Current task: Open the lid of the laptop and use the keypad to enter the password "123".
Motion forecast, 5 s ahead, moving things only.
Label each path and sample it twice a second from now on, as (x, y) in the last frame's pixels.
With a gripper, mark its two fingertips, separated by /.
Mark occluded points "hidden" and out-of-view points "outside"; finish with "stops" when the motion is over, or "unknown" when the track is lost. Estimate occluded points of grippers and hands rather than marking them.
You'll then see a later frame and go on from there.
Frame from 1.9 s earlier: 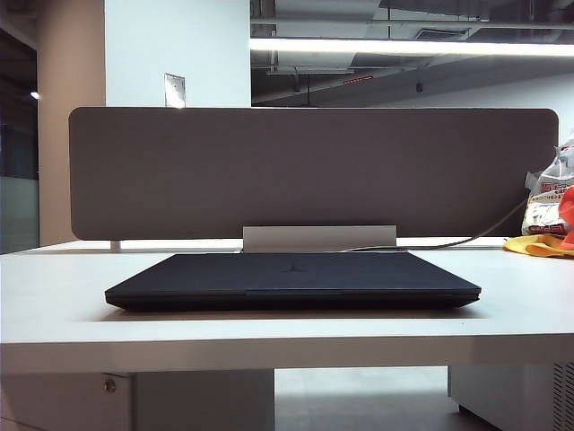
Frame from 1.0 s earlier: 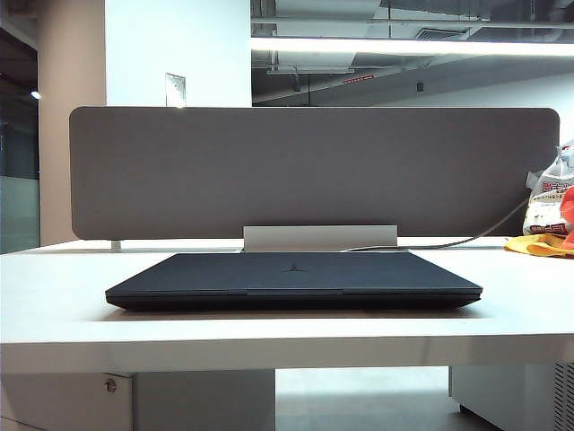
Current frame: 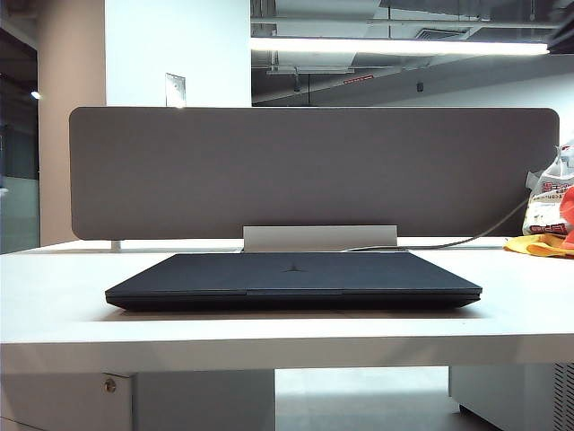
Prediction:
robot's left gripper: outside (24, 200)/(25, 200) (74, 225)/(74, 224) (185, 223)/(185, 222) (243, 255)/(252, 244) (266, 265)/(277, 249) (278, 284)/(292, 261) (283, 301)/(297, 278) (291, 305)/(312, 268) (292, 303)/(311, 268) (312, 290)/(320, 276)
robot's right gripper: (544, 42)/(544, 42) outside outside outside outside outside outside stops

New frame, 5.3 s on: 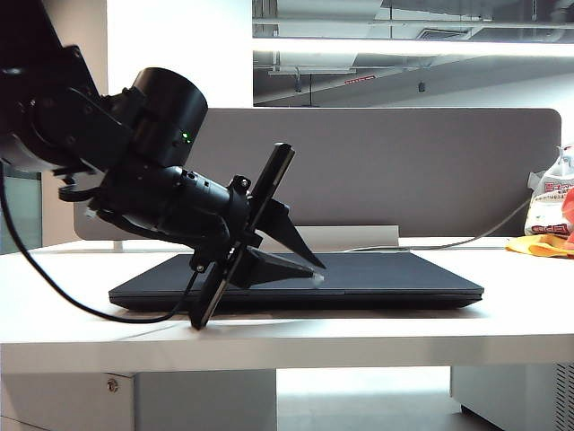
robot's left gripper: (317, 279)/(320, 273) (332, 276)/(337, 267) (321, 284)/(327, 275) (279, 286)/(287, 279) (271, 294)/(293, 273) (286, 279)/(305, 254) (278, 303)/(298, 278) (274, 307)/(294, 282) (278, 307)/(297, 283) (271, 309)/(289, 284) (295, 291)/(297, 288)

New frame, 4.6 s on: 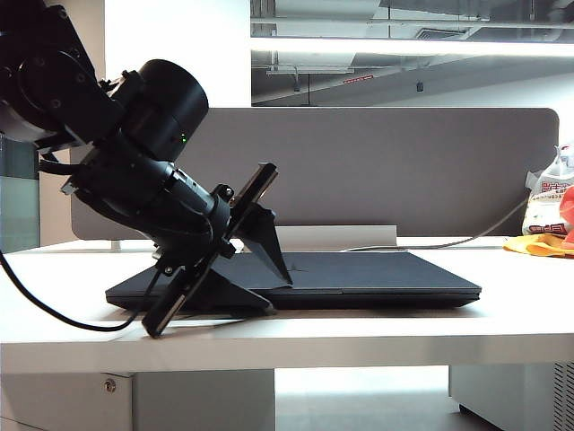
black laptop: (293, 282) (293, 282) (293, 282) (293, 282) (293, 282) (293, 281) (294, 281) (294, 277) (293, 257) (292, 228) (292, 212)
robot's left gripper: (276, 307)/(291, 285) (296, 289)/(298, 287) (297, 288)/(297, 288) (292, 295)/(301, 282) (290, 296)/(300, 280) (293, 293)/(304, 277) (311, 274)/(320, 261) (310, 249)/(317, 240) (297, 210)/(304, 203) (299, 137)/(305, 131) (263, 130)/(269, 125)

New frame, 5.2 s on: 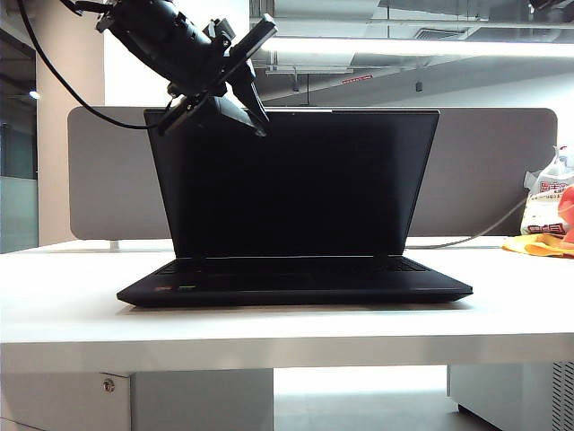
robot's left gripper: (258, 127)/(265, 122) (258, 109)/(264, 105) (236, 105)/(241, 101) (246, 114)/(251, 110) (246, 116)/(251, 112) (243, 124)/(248, 120) (243, 129)/(248, 126) (250, 134)/(255, 130) (246, 96)/(251, 92) (273, 26)/(278, 21) outside
robot's right gripper: (535, 3)/(535, 3) (512, 27)/(512, 27) (471, 47)/(471, 47) (460, 68)/(460, 68) (453, 87)/(453, 87) (449, 92)/(449, 92) (448, 95)/(448, 95) (448, 99)/(448, 99) (410, 106)/(410, 106) (422, 111)/(422, 111) (423, 125)/(423, 125)

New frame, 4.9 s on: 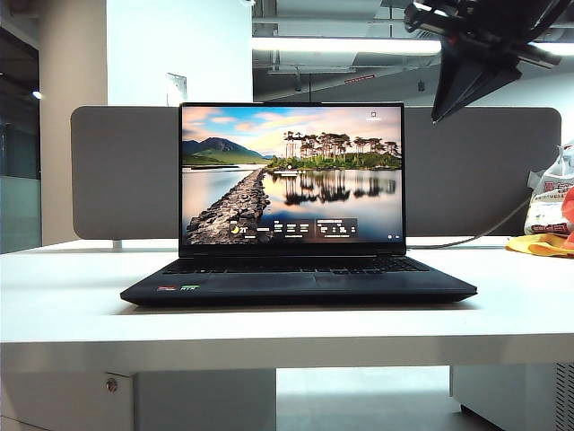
robot's right gripper: (432, 118)/(432, 118) (396, 160)/(396, 160) (401, 206)/(401, 206) (386, 232)/(386, 232) (377, 265)/(377, 265) (375, 263)/(375, 263) (378, 263)/(378, 263) (378, 230)/(378, 230) (393, 253)/(393, 253) (391, 263)/(391, 263) (387, 240)/(387, 240)

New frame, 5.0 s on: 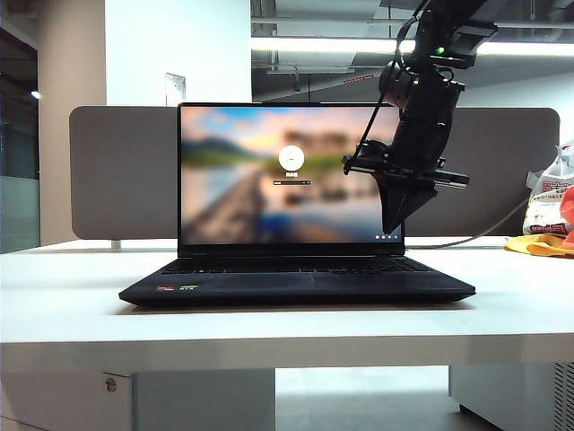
robot's right gripper: (386, 235)/(386, 235) (402, 258)/(402, 258) (402, 260)/(402, 260) (402, 268)/(402, 268) (393, 201)/(393, 201) (376, 105)/(376, 105) (485, 105)/(485, 105) (561, 110)/(561, 110) outside stops

